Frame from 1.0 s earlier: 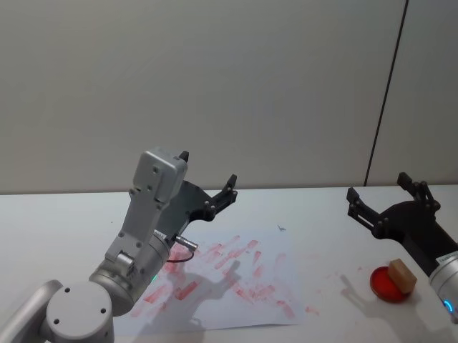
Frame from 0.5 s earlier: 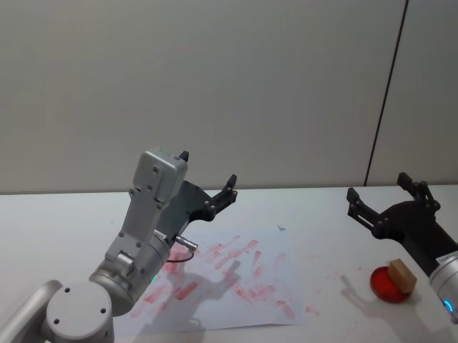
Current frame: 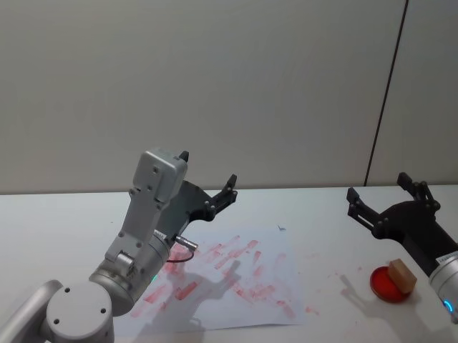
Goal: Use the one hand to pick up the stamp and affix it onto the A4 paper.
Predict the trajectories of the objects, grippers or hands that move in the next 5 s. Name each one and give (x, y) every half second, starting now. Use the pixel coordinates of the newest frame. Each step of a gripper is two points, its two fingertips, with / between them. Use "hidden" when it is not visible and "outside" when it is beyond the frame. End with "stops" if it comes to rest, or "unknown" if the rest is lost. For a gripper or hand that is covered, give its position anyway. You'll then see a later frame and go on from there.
wooden stamp: (402, 277) (402, 277) (402, 277) (402, 277) (402, 277) (402, 277) (402, 277) (402, 276) (402, 275) (373, 239) (308, 214)
robot's right gripper: (353, 195)/(400, 180) (353, 195)/(400, 180) (358, 202)/(404, 188) (383, 239)/(430, 226) (397, 261)/(443, 248) (389, 278)/(432, 263) (387, 286)/(426, 273) (395, 286)/(415, 279) (400, 284)/(410, 281) (370, 247)/(380, 244) (307, 224)/(317, 221)

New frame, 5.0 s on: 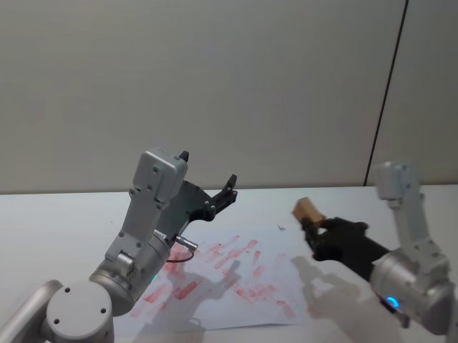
wooden stamp: (308, 214) (284, 240) (259, 266) (260, 273) (259, 255) (304, 233) (361, 229) (392, 249) (398, 264) (395, 273) (395, 275)
robot's right gripper: (307, 224)/(317, 221) (263, 253)/(272, 249) (258, 275)/(266, 271) (259, 287)/(268, 282) (257, 270)/(266, 266) (291, 223)/(300, 220) (362, 240)/(372, 238) (392, 259)/(402, 256) (398, 275)/(408, 272) (390, 278)/(402, 275) (378, 281)/(409, 272)

